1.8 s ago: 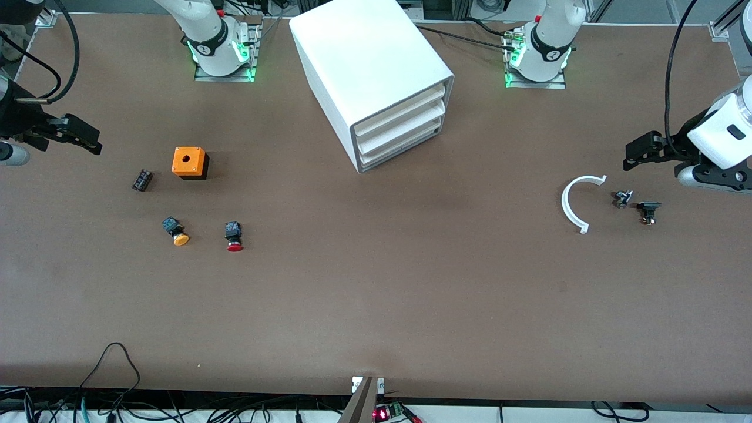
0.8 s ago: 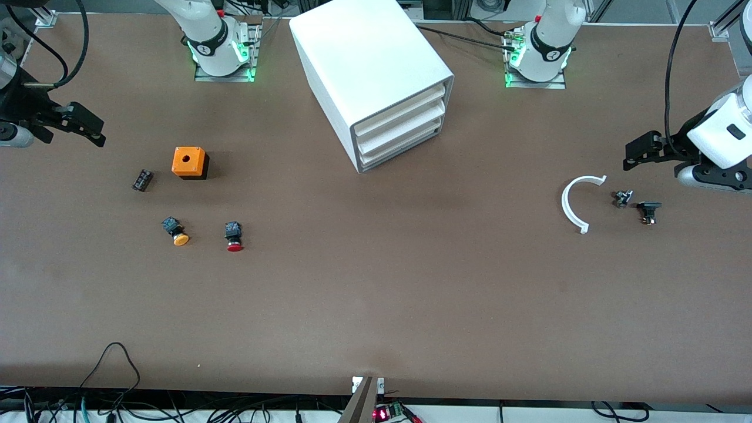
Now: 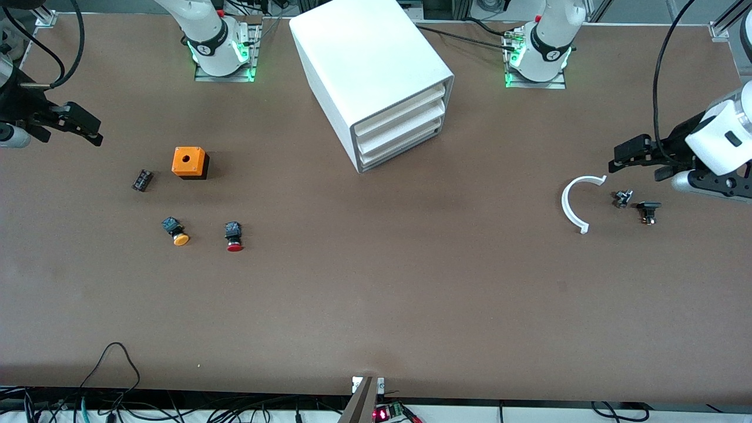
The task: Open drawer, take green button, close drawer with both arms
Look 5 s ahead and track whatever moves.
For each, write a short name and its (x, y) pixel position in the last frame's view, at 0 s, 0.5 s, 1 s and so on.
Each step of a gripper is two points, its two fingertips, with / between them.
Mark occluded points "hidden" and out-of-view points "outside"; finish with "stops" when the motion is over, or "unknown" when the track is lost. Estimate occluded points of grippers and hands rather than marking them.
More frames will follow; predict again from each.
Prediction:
white bottom drawer: (384, 119) (384, 119) (384, 119) (384, 119) (384, 119) (384, 119) (393, 131) (410, 155) (416, 163) stops
robot's left gripper: (610, 169)/(653, 177) (563, 189)/(598, 196) (499, 185)/(521, 192) (451, 158)/(463, 167) (424, 133)/(433, 144) (414, 128)/(420, 134) (416, 132)/(418, 134) (447, 173)/(450, 176) (460, 186)/(472, 199) (550, 209)/(571, 228) (620, 182)/(657, 202)
robot's right gripper: (50, 138)/(98, 142) (49, 138)/(98, 141) (49, 139)/(97, 141) (49, 138)/(98, 140) (60, 147)/(108, 149) (96, 164)/(142, 161) (110, 168)/(156, 164) (108, 178)/(149, 173) (165, 177)/(207, 164) (235, 195)/(273, 176) (320, 192)/(347, 164)

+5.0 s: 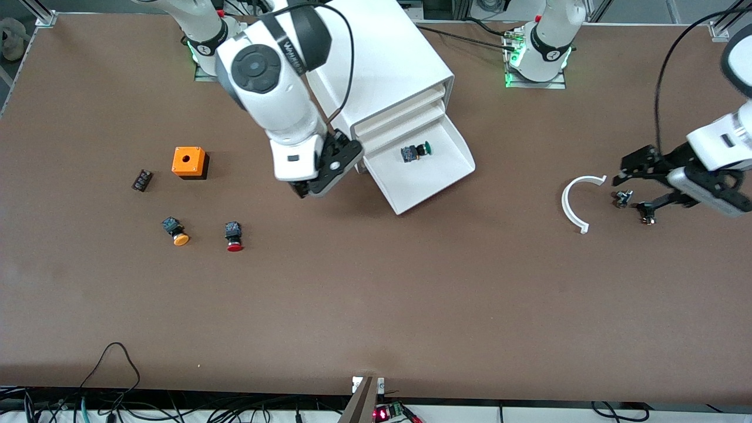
robot's left gripper: (614, 184)/(650, 205) (649, 164)/(695, 172) (639, 167)/(685, 168) stops
robot's right gripper: (315, 193)/(344, 166) (378, 176)/(386, 142) (406, 172)/(408, 140) (408, 174)/(404, 143) (411, 175)/(407, 145) (415, 175)/(410, 145) (414, 175)/(409, 146) (414, 176)/(409, 147) (417, 181)/(412, 152) stops

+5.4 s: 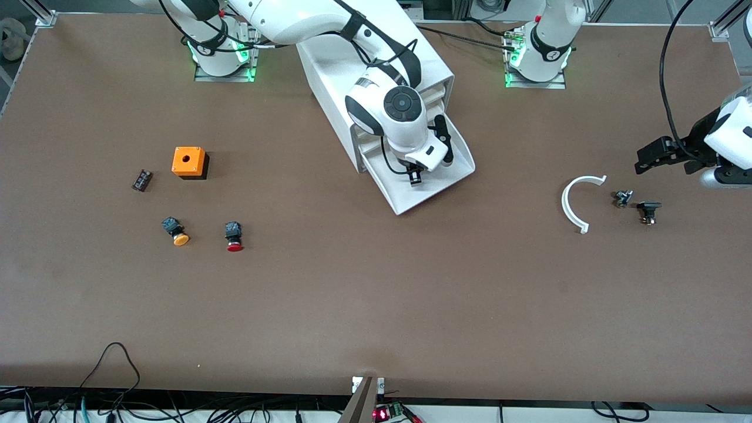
green push button: hidden hidden hidden hidden hidden (441, 159) (410, 181) (369, 210) (328, 240) (290, 239) (277, 225)
robot's left gripper: (638, 170)/(684, 170) (638, 170)/(684, 170) (638, 170)/(683, 170) (638, 170)/(683, 171) (638, 170)/(683, 171) (637, 171)/(683, 171) (637, 171)/(683, 171) (637, 171)/(682, 172) (590, 186)/(632, 186) (486, 221)/(520, 214) (429, 217)/(457, 206)
robot's right gripper: (414, 181)/(411, 160) (416, 178)/(412, 160) (417, 174)/(415, 161) (420, 172)/(417, 159) (424, 172)/(420, 160) (430, 173)/(427, 161) (429, 185)/(428, 171) (406, 210)/(412, 196) (317, 247)/(333, 235) (267, 230)/(283, 226) (261, 214)/(277, 214)

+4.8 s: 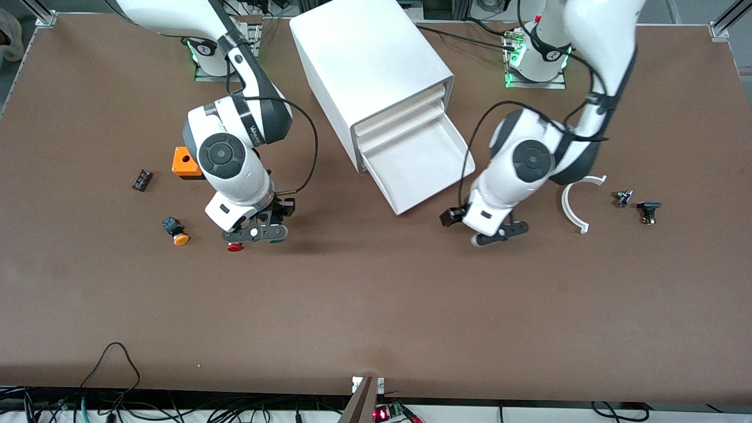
white bottom drawer: (416, 163) (416, 163) (406, 149) (395, 135) (385, 120) stops
robot's left gripper: (445, 222)/(475, 213) (425, 212)/(452, 200) (422, 202)/(449, 192) (404, 180)/(433, 172) (394, 165)/(422, 160) (391, 158)/(420, 153) (395, 164)/(424, 158) (458, 206)/(486, 191) (529, 198)/(566, 189) (606, 167)/(650, 166) (655, 153)/(701, 155)
robot's right gripper: (263, 218)/(279, 217) (261, 212)/(275, 213) (264, 212)/(277, 213) (257, 213)/(284, 217) (239, 215)/(273, 221) (200, 207)/(239, 217) (99, 199)/(142, 210) (25, 150)/(75, 155) (26, 124)/(76, 127) (40, 127)/(90, 129) (41, 128)/(90, 132)

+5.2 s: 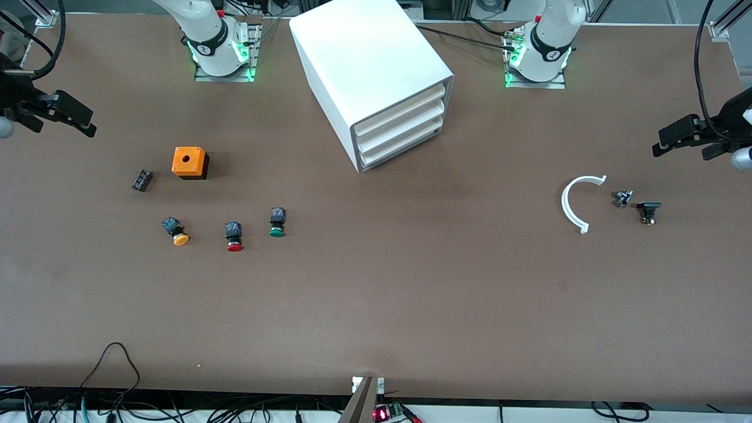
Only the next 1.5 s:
robot's left gripper: (656, 152)/(702, 156) (656, 166)/(702, 170) (647, 168)/(693, 172) (645, 168)/(690, 171)

